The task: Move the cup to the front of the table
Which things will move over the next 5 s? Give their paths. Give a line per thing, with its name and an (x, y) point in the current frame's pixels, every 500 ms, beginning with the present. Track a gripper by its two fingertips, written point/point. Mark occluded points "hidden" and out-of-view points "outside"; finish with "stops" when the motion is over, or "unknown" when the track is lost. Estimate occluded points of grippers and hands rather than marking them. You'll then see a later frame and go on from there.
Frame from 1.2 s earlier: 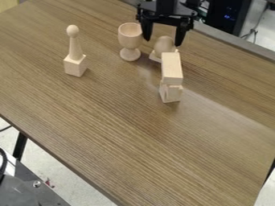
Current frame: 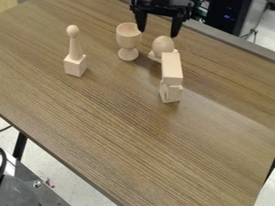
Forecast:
wooden goblet cup: (128, 40) (128, 40) (128, 40) (128, 41) (131, 41) (138, 33) (152, 22) (165, 20) (169, 15) (171, 10) (171, 17)
black robot gripper: (141, 31)/(173, 37) (137, 22)/(170, 28) (130, 25)/(162, 30) (131, 35)/(152, 41) (136, 35)/(145, 42) (143, 27)/(152, 34) (159, 18)/(168, 25) (172, 16)/(181, 25) (177, 11)/(186, 20) (179, 4)/(189, 15) (180, 9)/(190, 20)

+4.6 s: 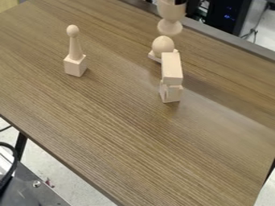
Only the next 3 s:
wooden goblet cup: (171, 10) (171, 18) (154, 31) (114, 55) (99, 71) (92, 85) (89, 93)
black robot gripper: (180, 5)/(189, 15) (181, 10)/(190, 21) (164, 24)/(174, 34) (123, 48)/(135, 57) (107, 66)/(118, 74) (99, 82)/(109, 88) (97, 89)/(107, 96)

